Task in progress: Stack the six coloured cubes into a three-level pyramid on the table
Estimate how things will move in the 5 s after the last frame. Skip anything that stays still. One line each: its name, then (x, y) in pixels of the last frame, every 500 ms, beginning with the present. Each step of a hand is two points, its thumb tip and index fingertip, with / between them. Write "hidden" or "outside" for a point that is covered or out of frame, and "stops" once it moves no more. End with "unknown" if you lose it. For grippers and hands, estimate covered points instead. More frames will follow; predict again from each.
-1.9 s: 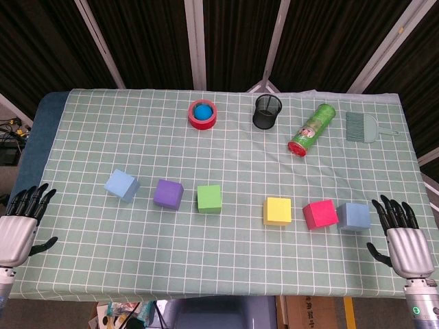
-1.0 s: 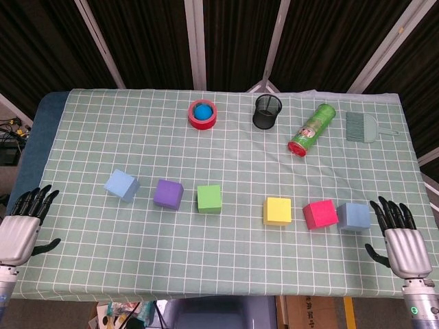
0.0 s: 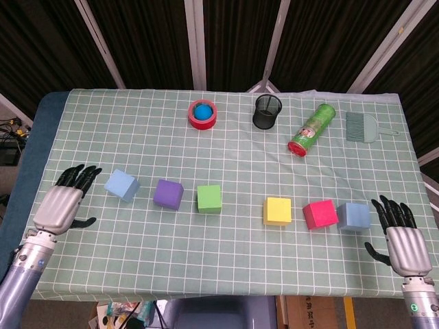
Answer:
purple cube: (168, 195) (168, 195) (168, 195) (168, 195) (167, 195) (173, 197) (178, 199) (182, 199) (186, 199) (189, 198) (193, 197)
left robot hand: (95, 219)/(101, 169) (128, 209)/(144, 163) (154, 210)/(174, 169) (165, 209)/(185, 173) (165, 205)/(183, 171) (171, 208)/(186, 172) (178, 210)/(191, 173) (183, 210)/(195, 173) (187, 211)/(199, 174) (191, 210)/(203, 173) (194, 208)/(207, 171)
right robot hand: (366, 243)/(372, 200) (369, 243)/(376, 200) (372, 243)/(381, 199) (374, 243)/(383, 199) (374, 244)/(383, 200) (374, 244)/(384, 201) (376, 245)/(385, 201) stops

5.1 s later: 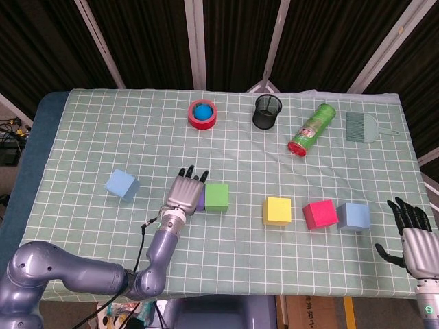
left robot hand: (195, 208)/(208, 171) (194, 208)/(206, 171) (192, 209)/(204, 173) (190, 208)/(202, 173) (187, 210)/(199, 170) (187, 209)/(199, 170) (190, 208)/(203, 170) stops

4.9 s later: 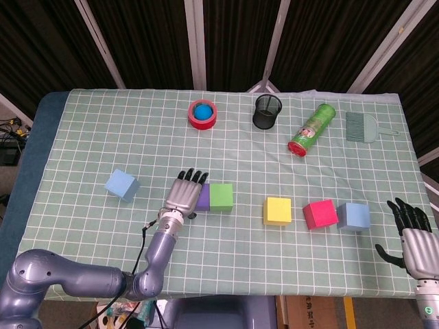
yellow cube: (277, 211) (277, 211) (277, 211) (277, 211) (277, 211) (277, 211) (277, 211) (277, 211) (275, 209) (268, 204) (261, 202)
left robot hand: (195, 215)/(207, 173) (184, 208)/(192, 164) (133, 205)/(134, 156) (84, 232)/(76, 181) (78, 233)/(68, 183) (73, 233)/(63, 182) (74, 231)/(63, 181) (74, 229)/(63, 179) (73, 228)/(60, 178) (73, 227)/(61, 178) (75, 222)/(64, 172)
right robot hand: (377, 245)/(388, 201) (377, 245)/(388, 202) (379, 247)/(391, 203) (360, 247)/(368, 203) (312, 239)/(310, 194) (284, 231)/(278, 187) (280, 229)/(274, 186) (278, 225)/(275, 184) (276, 221)/(272, 182) (270, 215)/(265, 175) (263, 212)/(256, 173)

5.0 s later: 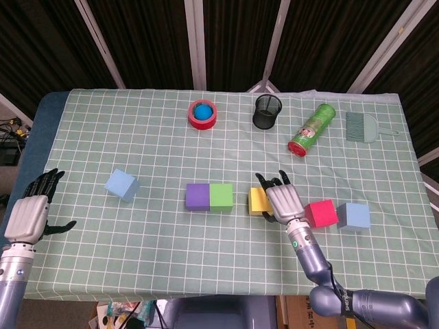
yellow cube: (261, 202) (256, 200) (250, 199) (246, 197) stops
right robot hand: (263, 212)/(256, 173) (257, 211)/(249, 172) (251, 209)/(243, 171) (247, 208)/(239, 170) (247, 207)/(239, 169) (246, 208)/(239, 170) (244, 208)/(238, 171) (243, 209)/(237, 171) (242, 209)/(236, 171) (243, 215)/(236, 175) (263, 226)/(254, 185)

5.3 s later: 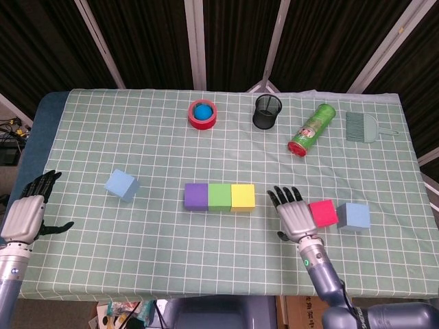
left robot hand: (73, 223)/(61, 173) (73, 225)/(62, 175) (75, 222)/(63, 172) (71, 218)/(57, 166) (67, 215)/(50, 164) (66, 214)/(49, 163) (67, 215)/(50, 164) stops
right robot hand: (279, 233)/(268, 191) (321, 242)/(318, 197) (339, 244)/(339, 199) (330, 242)/(326, 198) (321, 237)/(314, 195) (317, 232)/(309, 191) (313, 226)/(305, 185) (310, 222)/(303, 182) (314, 224)/(309, 184) stops

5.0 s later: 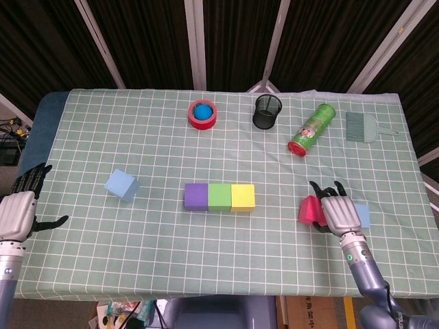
red cube: (316, 211) (297, 202) (267, 195) (252, 194) (246, 195) (238, 193) (231, 193) (226, 192) (227, 191) stops
left robot hand: (68, 217)/(51, 166) (68, 218)/(53, 166) (69, 216)/(57, 165) (67, 209)/(58, 156) (66, 204)/(58, 150) stops
right robot hand: (313, 222)/(310, 182) (296, 215)/(288, 172) (268, 208)/(254, 165) (252, 207)/(238, 164) (244, 207)/(235, 164) (236, 205)/(227, 162) (229, 205)/(218, 163) (225, 204)/(212, 162) stops

